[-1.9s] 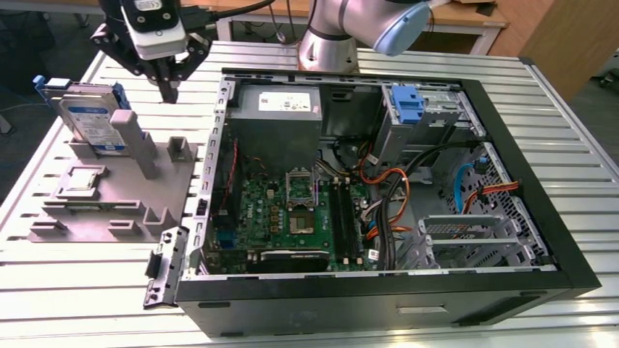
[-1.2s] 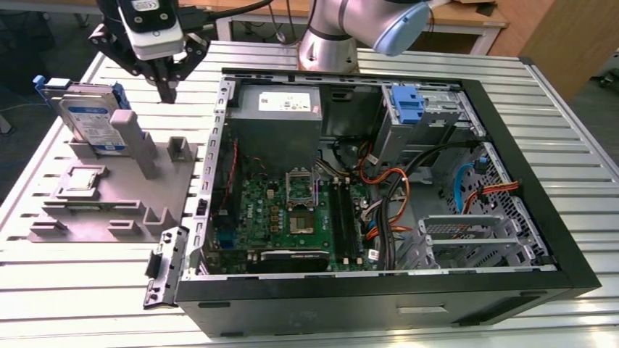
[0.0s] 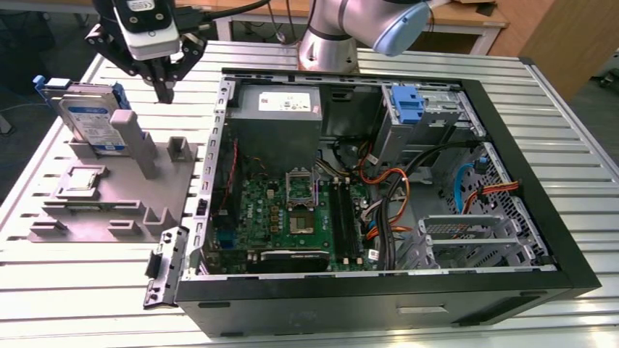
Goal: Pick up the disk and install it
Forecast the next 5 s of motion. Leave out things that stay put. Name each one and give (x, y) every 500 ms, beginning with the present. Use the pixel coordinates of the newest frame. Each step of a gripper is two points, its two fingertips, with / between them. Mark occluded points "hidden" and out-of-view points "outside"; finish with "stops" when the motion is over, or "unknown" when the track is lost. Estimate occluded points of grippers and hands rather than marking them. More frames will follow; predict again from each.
gripper: (169, 100)/(168, 99) (167, 100)/(167, 100) (166, 100)/(166, 100) (165, 100)/(165, 100) (164, 100)/(164, 100) (162, 100)/(162, 100) (160, 100)/(160, 100) (155, 100)/(155, 100) (151, 98)/(151, 98) (146, 96)/(145, 96) (140, 96)/(140, 96)

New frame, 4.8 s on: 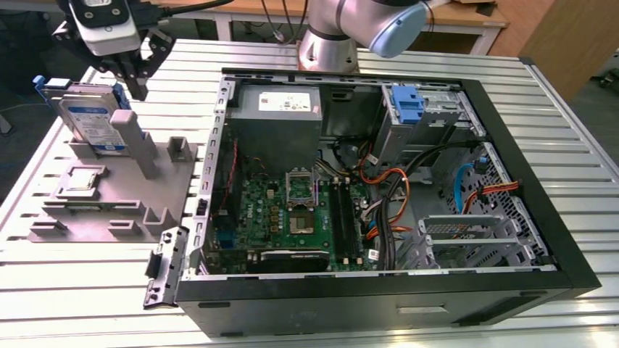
gripper: (142, 96)/(142, 96) (137, 96)/(137, 96) (133, 96)/(133, 96) (130, 96)/(130, 96) (126, 96)/(126, 96) (124, 96)/(124, 96) (122, 96)/(122, 96) (120, 96)/(120, 96) (117, 96)/(117, 96) (114, 96)/(114, 96) (112, 96)/(112, 96)

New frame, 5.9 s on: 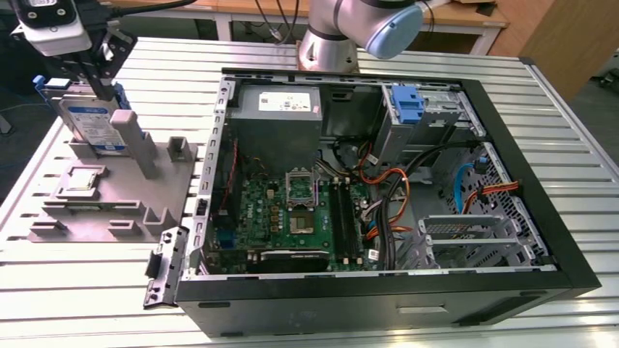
gripper: (108, 96)/(108, 96) (106, 96)/(106, 96) (104, 97)/(104, 97) (103, 97)/(103, 97) (102, 97)/(101, 97) (101, 97)/(101, 97) (100, 97)/(100, 97) (98, 97)/(98, 97) (95, 95)/(95, 95) stops

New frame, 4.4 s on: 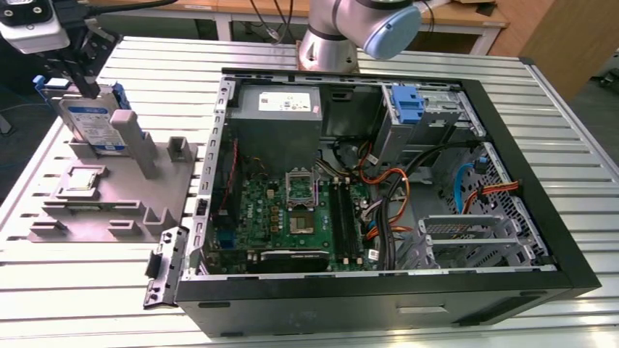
gripper: (93, 94)/(93, 94) (91, 94)/(91, 94) (89, 93)/(89, 93) (89, 92)/(89, 92) (87, 91)/(87, 91) (80, 86)/(79, 86) (74, 82)/(73, 82) (65, 81)/(65, 81) (58, 79)/(58, 79) stops

